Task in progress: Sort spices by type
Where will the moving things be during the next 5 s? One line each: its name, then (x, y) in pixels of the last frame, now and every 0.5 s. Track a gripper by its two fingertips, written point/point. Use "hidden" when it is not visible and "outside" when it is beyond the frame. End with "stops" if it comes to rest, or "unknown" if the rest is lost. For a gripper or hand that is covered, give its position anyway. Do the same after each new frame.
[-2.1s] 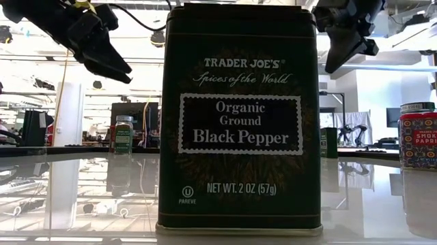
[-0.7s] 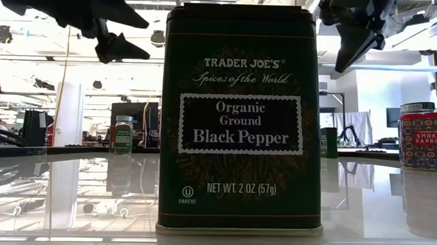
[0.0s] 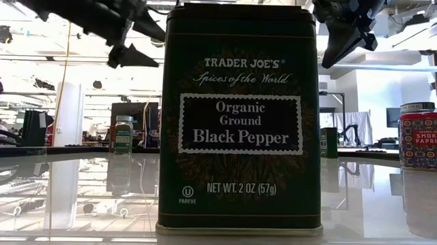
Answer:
glass spice jar with green label: (124, 135) (124, 135) (124, 135) (124, 135) (121, 137) (116, 142) (111, 146) (111, 146) (111, 146) (111, 146) (122, 122)
left gripper: (169, 42)/(158, 66) (166, 61)/(154, 69) (151, 80)/(143, 86) (136, 99)/(132, 102) (129, 108)/(125, 110) (127, 111)/(121, 112) (126, 113)/(116, 114) (126, 121)/(97, 121) (124, 139)/(88, 138) (123, 150)/(94, 150) (132, 130)/(112, 132)
right gripper: (322, 66)/(326, 68) (318, 71)/(322, 73) (319, 73)/(323, 75) (320, 75)/(324, 77) (320, 76)/(324, 78) (320, 76)/(324, 78) (320, 76)/(324, 78) (320, 76)/(324, 78) (319, 77)/(323, 79) (319, 80)/(323, 82) (315, 81)/(319, 83)

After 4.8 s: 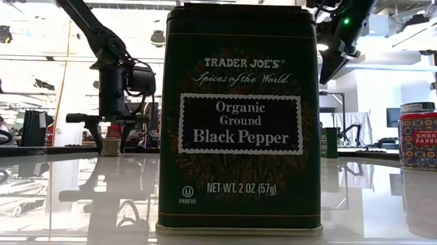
glass spice jar with green label: (111, 146) (139, 85) hidden hidden hidden hidden hidden hidden hidden hidden hidden
left gripper: (122, 153)/(100, 154) (147, 94)/(129, 99) (173, 66)/(159, 73) (199, 57)/(188, 64) (215, 53)/(206, 61) (215, 57)/(206, 65) (215, 61)/(206, 69) (213, 63)/(204, 71) (212, 63)/(203, 71) (213, 57)/(203, 69) (208, 55)/(194, 73)
right gripper: (320, 82)/(324, 84) (308, 79)/(312, 81) (291, 70)/(298, 74) (271, 58)/(280, 64) (255, 50)/(266, 58) (243, 46)/(256, 58) (234, 44)/(248, 58) (228, 44)/(242, 60) (225, 44)/(239, 60) (225, 44)/(238, 59) (222, 42)/(235, 57)

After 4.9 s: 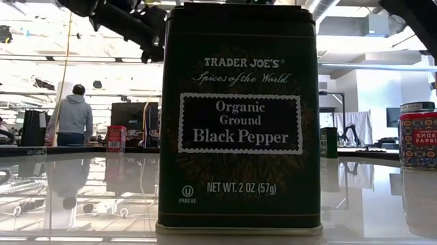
left gripper: (206, 58)/(191, 76) (217, 43)/(206, 62) (217, 39)/(203, 57) (214, 36)/(199, 54) (213, 35)/(198, 53) (213, 35)/(198, 53) (213, 36)/(199, 54) (216, 35)/(203, 52) (221, 32)/(207, 48) stops
right gripper: (222, 42)/(236, 58) (222, 39)/(234, 53) (222, 37)/(234, 51) (222, 36)/(232, 49) (222, 35)/(232, 49) (222, 35)/(232, 49) (232, 35)/(242, 49) (248, 37)/(261, 52) (260, 33)/(274, 49) (261, 30)/(275, 46) (258, 29)/(272, 44)

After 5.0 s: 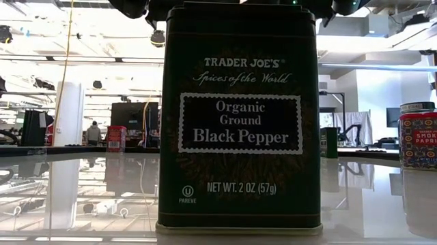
left gripper: (222, 31)/(208, 46) (223, 29)/(209, 44) (223, 28)/(210, 43) (228, 22)/(214, 36) (237, 23)/(223, 34) (239, 29)/(224, 38) (240, 32)/(225, 41) stops
right gripper: (258, 29)/(272, 44) (258, 29)/(272, 44) (258, 29)/(272, 44) (262, 30)/(276, 46) (263, 36)/(277, 52) (261, 40)/(275, 56) stops

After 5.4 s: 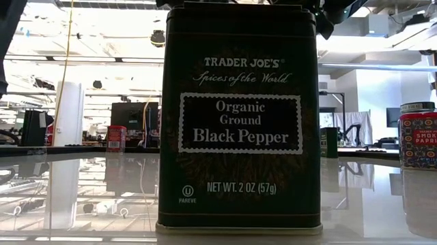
left gripper: (238, 34)/(223, 42) (238, 34)/(223, 42) (237, 45)/(221, 52) (235, 62)/(218, 69) (234, 82)/(215, 87) (232, 116)/(211, 120) (231, 133)/(208, 135) (231, 137)/(207, 139) (231, 140)/(207, 141) stops
right gripper: (261, 39)/(274, 56) (261, 39)/(274, 56) (263, 42)/(277, 59) (267, 46)/(280, 63) (270, 49)/(283, 67) stops

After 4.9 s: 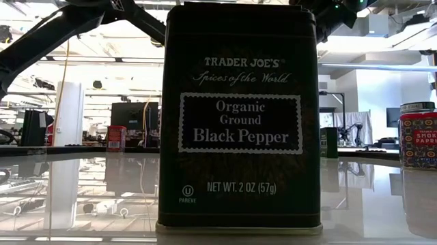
left gripper: (231, 141)/(207, 142) (236, 141)/(201, 142) (238, 136)/(199, 137) (238, 118)/(199, 120) (231, 96)/(196, 101) (201, 88)/(182, 94) (167, 78)/(157, 85) (146, 70)/(142, 78) (144, 71)/(143, 80) (136, 83)/(136, 91) (135, 84)/(135, 92)
right gripper: (270, 49)/(283, 67) (270, 49)/(283, 67) (270, 49)/(283, 67) (270, 49)/(283, 67) (270, 49)/(283, 67) (271, 72)/(294, 90) (271, 78)/(300, 92) (277, 86)/(311, 94) (292, 105)/(331, 107) (301, 128)/(339, 125) (302, 138)/(339, 136)

